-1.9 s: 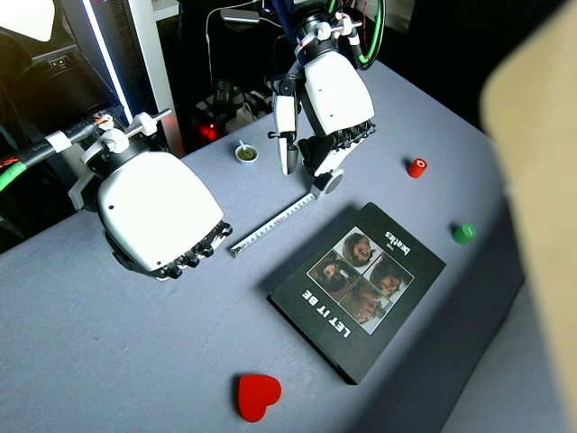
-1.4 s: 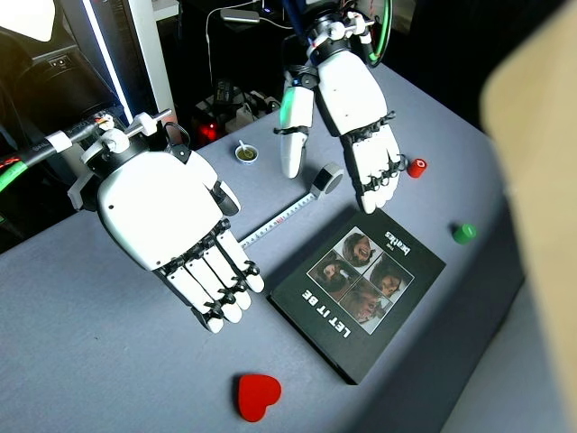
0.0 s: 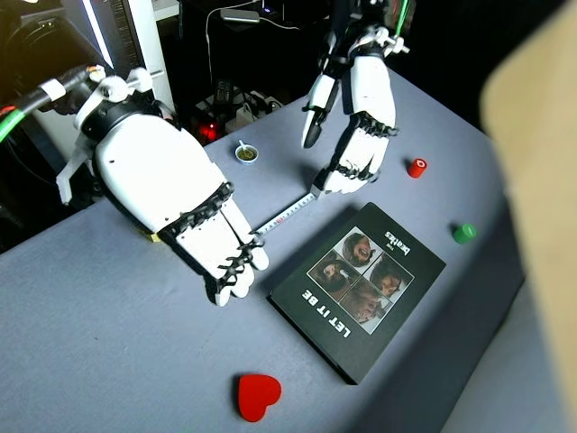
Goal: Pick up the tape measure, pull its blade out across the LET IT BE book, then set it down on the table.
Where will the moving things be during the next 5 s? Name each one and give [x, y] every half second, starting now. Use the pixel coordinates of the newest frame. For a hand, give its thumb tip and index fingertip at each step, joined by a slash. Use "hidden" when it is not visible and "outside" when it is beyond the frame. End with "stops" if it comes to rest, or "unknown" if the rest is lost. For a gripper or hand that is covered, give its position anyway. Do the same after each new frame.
left robot hand: [216, 233] [217, 231] [218, 228] [219, 226] [222, 216] [236, 192] [244, 187] [252, 181] [256, 179] [252, 180] [263, 177]
right robot hand: [307, 147]/[317, 187] [312, 154]/[328, 187] [318, 157]/[336, 187] [321, 159]/[340, 188] [323, 162]/[339, 189] [324, 165]/[339, 191] [322, 166]/[336, 192] [320, 167]/[332, 193] [318, 169]/[328, 193] [312, 168]/[320, 187] [317, 166]/[327, 186]

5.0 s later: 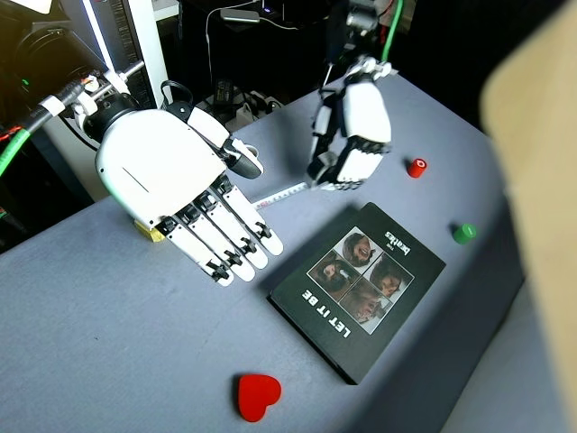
grey tape measure: [322, 170] [367, 174] [398, 177] [409, 178] [414, 179] [413, 180] stops
left robot hand: [260, 174] [296, 203] [324, 224] [340, 232] [353, 238] [361, 242] [359, 244] [357, 246] [354, 248] stops
right robot hand: [313, 166]/[322, 185] [356, 169]/[369, 193] [385, 172]/[402, 198] [394, 172]/[414, 198] [399, 172]/[421, 199] [397, 172]/[419, 199] stops

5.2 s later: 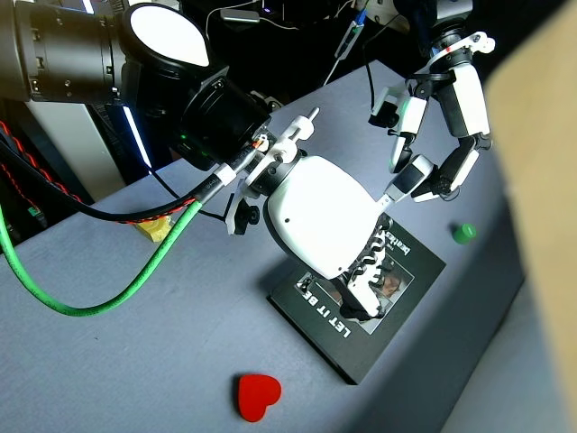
left robot hand: [351, 251] [342, 257] [337, 265] [326, 282] [312, 303] [293, 328] [274, 351] [275, 346] [276, 328] [292, 261] [308, 194]

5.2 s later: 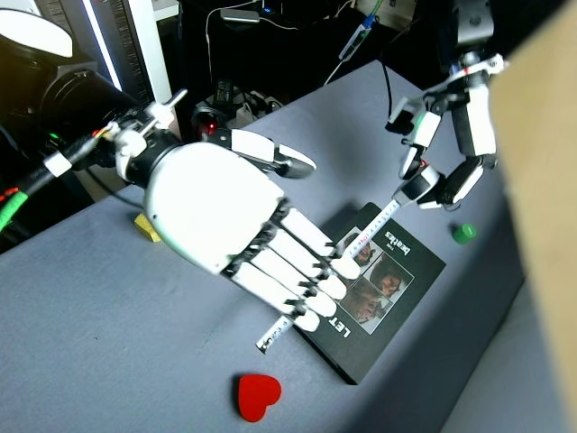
grey tape measure: [417, 187] [421, 194] [424, 200] [427, 201] [430, 201] [433, 199] [438, 197] [439, 197] [439, 197] [434, 196] [420, 190]
left robot hand: [315, 168] [287, 163] [263, 160] [252, 163] [246, 164] stops
right robot hand: [403, 178]/[420, 206] [406, 186]/[424, 212] [409, 193]/[428, 218] [411, 196]/[432, 219] [414, 197]/[436, 219] [418, 194]/[439, 216] [422, 192]/[442, 213] [424, 192]/[444, 213] [424, 191]/[444, 212] [419, 191]/[439, 212] [405, 184]/[424, 206]

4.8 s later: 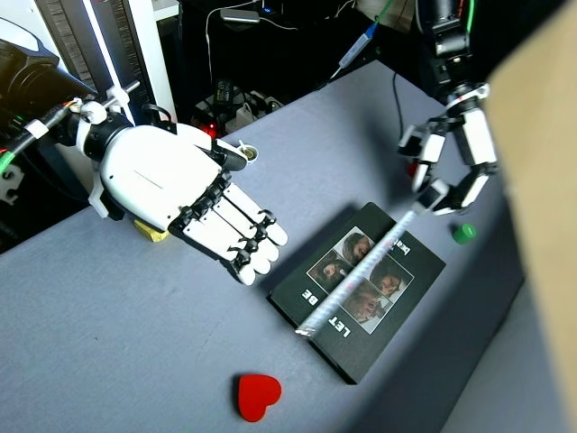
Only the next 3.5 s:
grey tape measure: [431, 196] [404, 180] [378, 165] [359, 158] [351, 166] [350, 176] [354, 181] [354, 181]
left robot hand: [246, 163] [245, 164] [245, 165] [244, 167] [243, 167] [243, 167] [243, 167] [233, 202]
right robot hand: [415, 190]/[435, 212] [390, 174]/[408, 196] [365, 158]/[380, 180] [347, 151]/[361, 173] [346, 157]/[359, 181] [362, 159]/[379, 187] [395, 161]/[423, 195] [399, 170]/[427, 188]

